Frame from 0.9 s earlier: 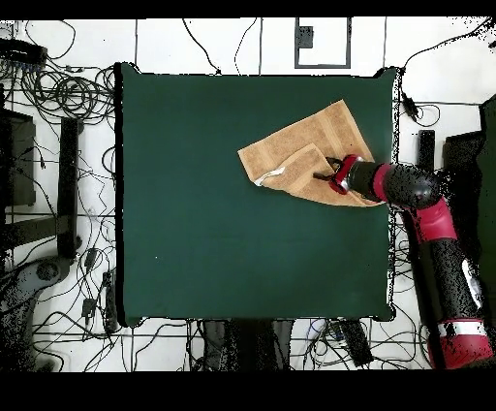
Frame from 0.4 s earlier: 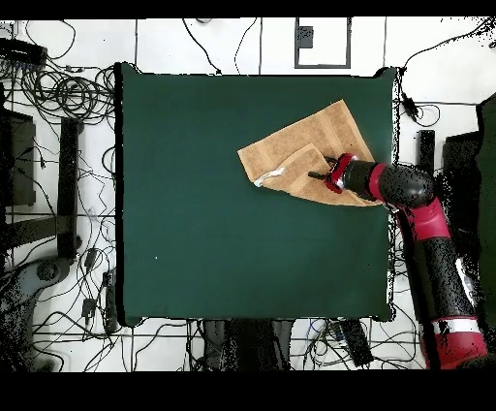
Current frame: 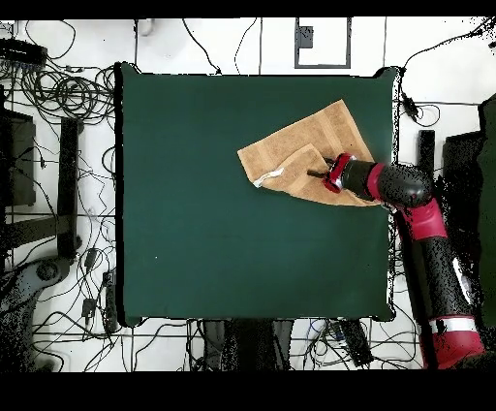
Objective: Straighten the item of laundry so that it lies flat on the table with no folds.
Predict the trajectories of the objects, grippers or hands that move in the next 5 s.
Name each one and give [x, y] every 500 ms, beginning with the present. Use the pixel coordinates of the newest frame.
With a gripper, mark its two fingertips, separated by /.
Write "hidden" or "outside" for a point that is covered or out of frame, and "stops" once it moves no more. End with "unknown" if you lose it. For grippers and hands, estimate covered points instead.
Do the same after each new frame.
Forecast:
tan towel: [314, 161] [314, 161] [314, 161] [315, 161] [315, 162] [315, 163] [314, 164] [312, 169] [311, 174] stops
gripper: [310, 170]/[313, 165] [311, 167]/[311, 167] [311, 168]/[311, 168] [310, 177]/[310, 177] [309, 187]/[309, 187] [299, 197]/[299, 197] [290, 211]/[290, 211] [294, 231]/[294, 231] stops

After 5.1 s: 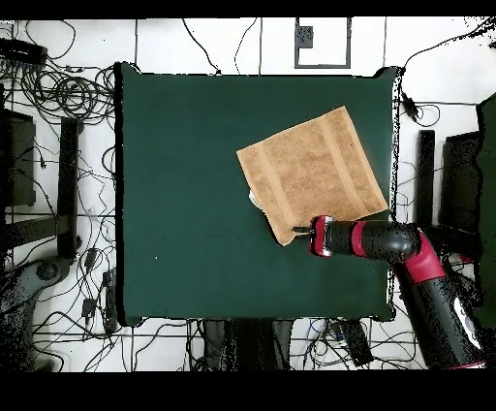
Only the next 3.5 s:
gripper: [292, 235]/[292, 235] [293, 235]/[293, 235] [301, 237]/[301, 237] [303, 244]/[304, 229] [306, 248]/[306, 233] [329, 273]/[326, 256] [327, 269]/[324, 252] unknown

